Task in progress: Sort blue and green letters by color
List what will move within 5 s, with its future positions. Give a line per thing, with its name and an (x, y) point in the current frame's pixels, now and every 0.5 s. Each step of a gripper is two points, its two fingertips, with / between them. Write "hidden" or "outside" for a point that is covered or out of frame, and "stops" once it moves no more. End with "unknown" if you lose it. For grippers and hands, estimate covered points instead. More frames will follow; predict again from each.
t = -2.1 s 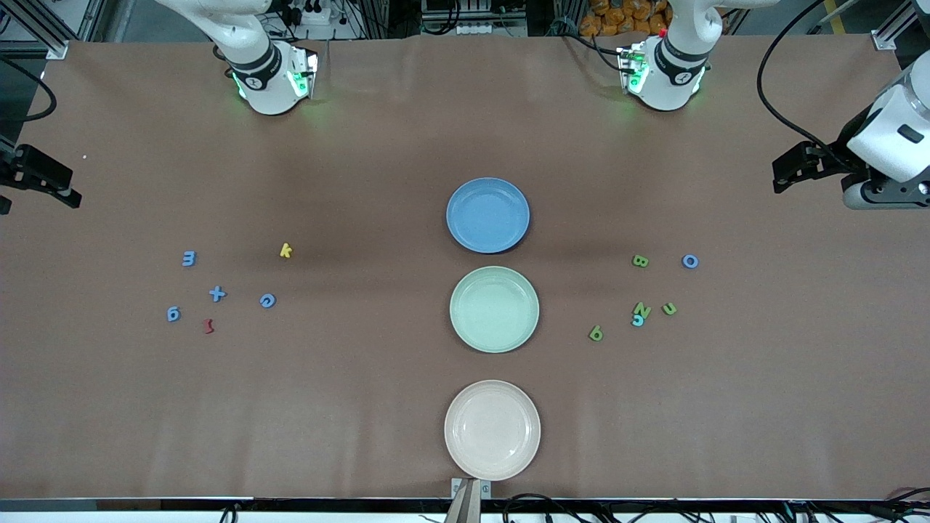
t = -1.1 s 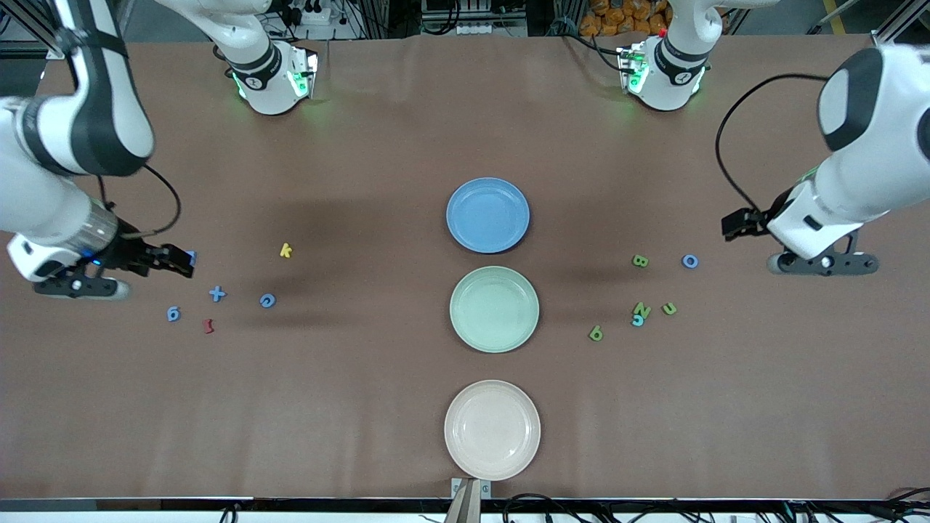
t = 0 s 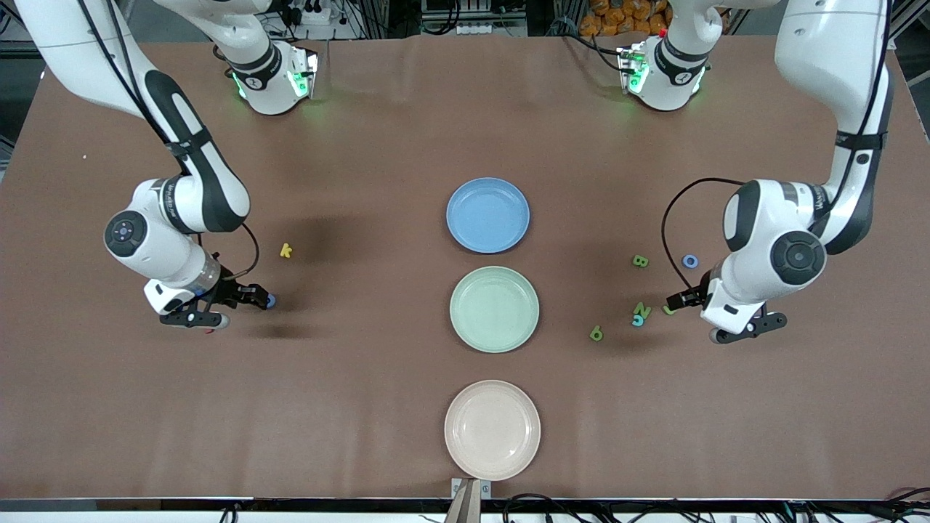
robot's left gripper: (680, 302)/(720, 289) (675, 308)/(708, 289) (672, 308)/(700, 285) (668, 309)/(695, 285) (669, 312)/(696, 288) (662, 314)/(689, 291) (661, 314)/(688, 291) (670, 311)/(681, 301) (670, 313)/(677, 306) (635, 310)/(643, 304) (588, 304)/(596, 297)
robot's right gripper: (235, 305)/(264, 306) (247, 300)/(272, 301) (245, 300)/(269, 303) (245, 304)/(269, 308) (251, 302)/(272, 306) (277, 306)/(290, 309) (354, 296)/(367, 301) (404, 272)/(417, 278) (454, 232)/(466, 239) (477, 201)/(489, 208) (476, 194)/(494, 204)

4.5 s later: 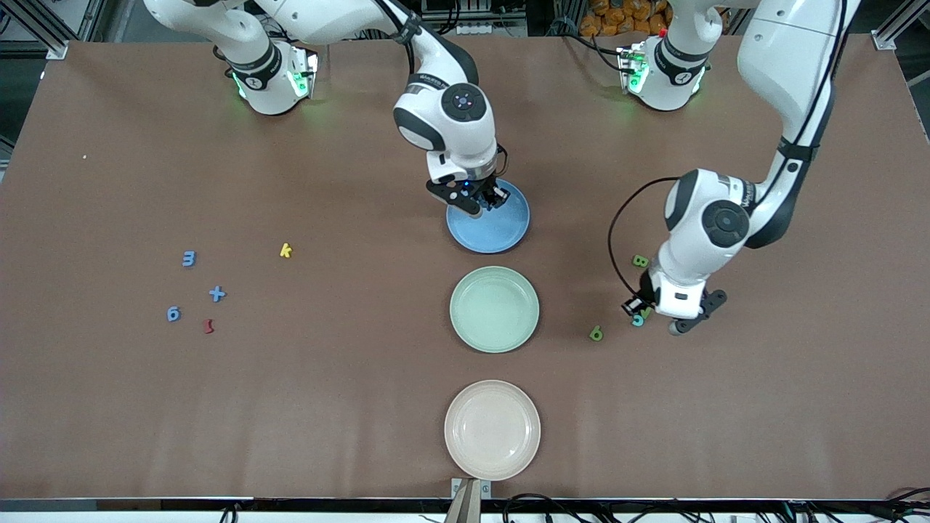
robot's left gripper: (632, 310)/(641, 303) (586, 304)/(594, 297) (530, 290)/(539, 284) (510, 294)/(522, 287) (524, 317)/(554, 297) (567, 337)/(597, 315) (594, 340)/(629, 323) (594, 333)/(630, 319) (585, 331)/(614, 307) (598, 338)/(620, 307) (608, 339)/(620, 304)
robot's right gripper: (477, 200)/(489, 207) (475, 194)/(494, 204) (439, 207)/(473, 226) (347, 239)/(388, 253) (228, 276)/(274, 277) (167, 288)/(209, 279) (186, 291)/(216, 276) (198, 294)/(221, 280) (204, 297)/(225, 284) (210, 294)/(221, 288) (213, 297)/(224, 292)

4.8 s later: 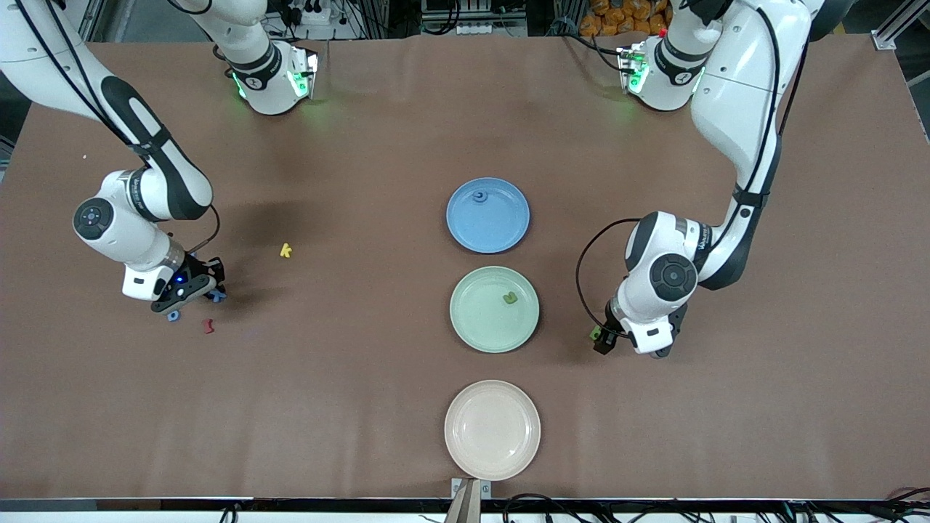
blue letter X: (217, 295) (253, 300) (316, 292) (403, 255) hidden (478, 224) stops
robot's left gripper: (604, 339)/(619, 305) (608, 346)/(620, 311) (607, 347)/(624, 314) (596, 341)/(613, 309) (592, 339)/(609, 308) (592, 339)/(610, 308) (593, 340)/(610, 308) (595, 343)/(612, 312) (597, 340)/(606, 322) (597, 339)/(604, 326) (597, 346)/(603, 333)
robot's right gripper: (210, 295)/(220, 289) (233, 300)/(244, 295) (306, 294)/(318, 292) (393, 257)/(405, 257) (451, 220)/(463, 222) (469, 219)/(479, 221) (465, 219)/(483, 224) (409, 251)/(445, 263) (290, 303)/(329, 312) (181, 317)/(223, 316) (140, 316)/(175, 308)

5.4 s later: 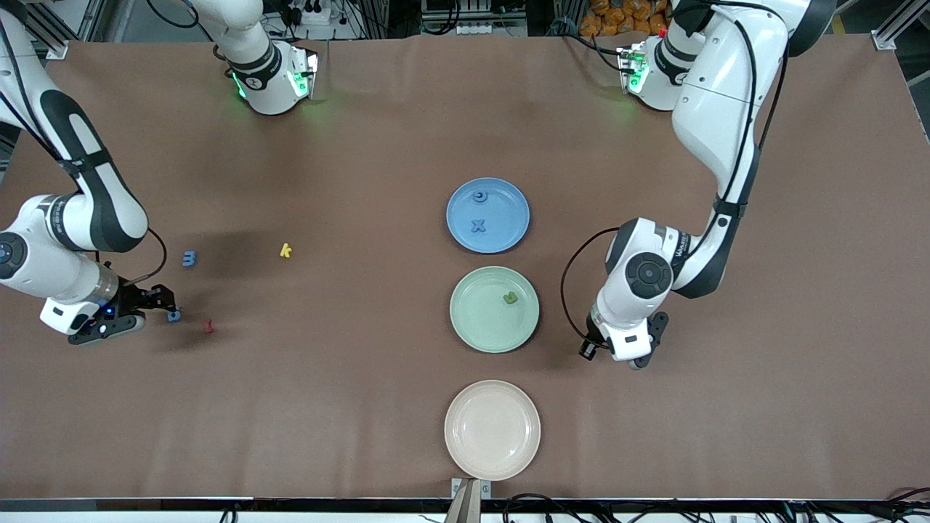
blue lowercase letter g: (173, 314) (174, 315) (176, 316) (177, 317) hidden hidden hidden hidden hidden (491, 237) (491, 237)
robot's left gripper: (589, 346)/(596, 333) (554, 333)/(563, 321) (530, 324)/(539, 313) (519, 317)/(528, 306) (509, 310)/(518, 300) (494, 300)/(504, 289) (504, 316)/(530, 290) (573, 336)/(600, 310) (617, 328)/(645, 303) (648, 318)/(678, 295) (662, 310)/(694, 288)
robot's right gripper: (143, 317)/(172, 308) (155, 319)/(179, 312) (162, 318)/(178, 313) (176, 319)/(186, 316) (271, 314)/(282, 314) (391, 269)/(402, 271) (454, 224)/(464, 227) (477, 213)/(487, 217) (469, 214)/(494, 228) (406, 240)/(440, 260) (294, 251)/(337, 261)

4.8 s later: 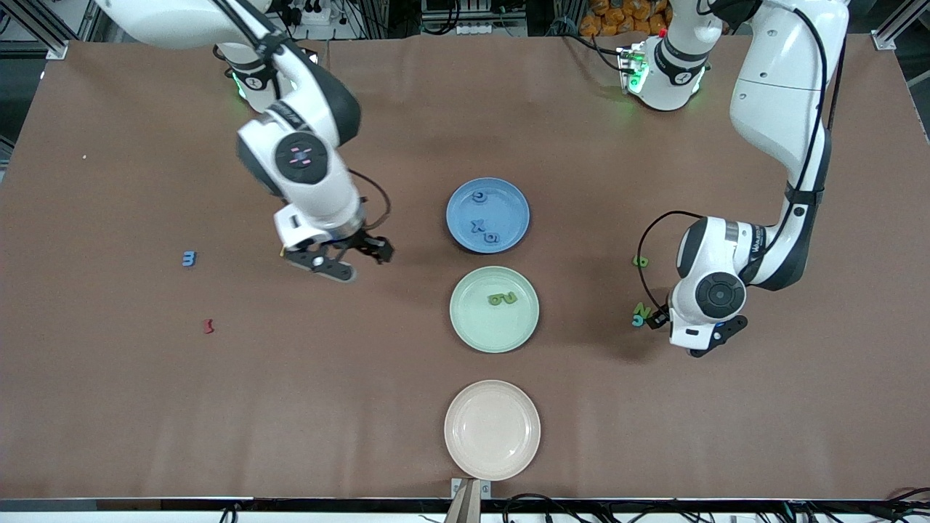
robot's left gripper: (662, 313)/(694, 290) (649, 309)/(682, 288) (629, 308)/(662, 287) (669, 315)/(702, 293) (671, 321)/(704, 299) (659, 320)/(691, 296) (659, 324)/(686, 298) (660, 319)/(686, 292) (658, 322)/(678, 292) (656, 315)/(676, 285) (656, 315)/(675, 285)
robot's right gripper: (340, 246)/(380, 260) (218, 263)/(261, 267) (156, 272)/(198, 269) (158, 264)/(194, 261) (159, 260)/(190, 257) (165, 263)/(190, 260) (172, 263)/(196, 260) (179, 261)/(195, 259) (182, 260)/(192, 259) (212, 275)/(223, 276) (307, 279)/(317, 283)

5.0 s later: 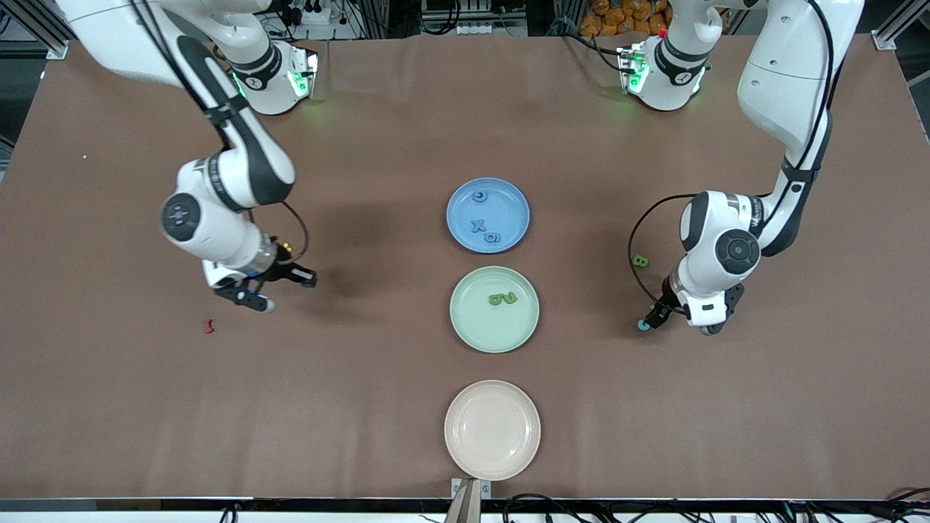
green letter N: hidden (658, 308) (658, 308) hidden hidden hidden (501, 309) stops
robot's left gripper: (656, 315)/(675, 285) (658, 313)/(671, 292) (660, 310)/(667, 299) (655, 321)/(661, 311) (600, 318)/(607, 308) (538, 314)/(547, 304) (505, 309)/(525, 290) (536, 317)/(559, 289) (580, 307)/(602, 277) (619, 288)/(636, 257) (626, 278)/(640, 247)
robot's right gripper: (305, 279)/(314, 283) (397, 258)/(406, 263) (466, 216)/(475, 220) (485, 210)/(493, 216) (466, 209)/(493, 230) (412, 235)/(447, 254) (289, 261)/(334, 272) (151, 267)/(203, 274) (52, 227)/(115, 234) (19, 212)/(82, 210) (56, 216)/(115, 213)

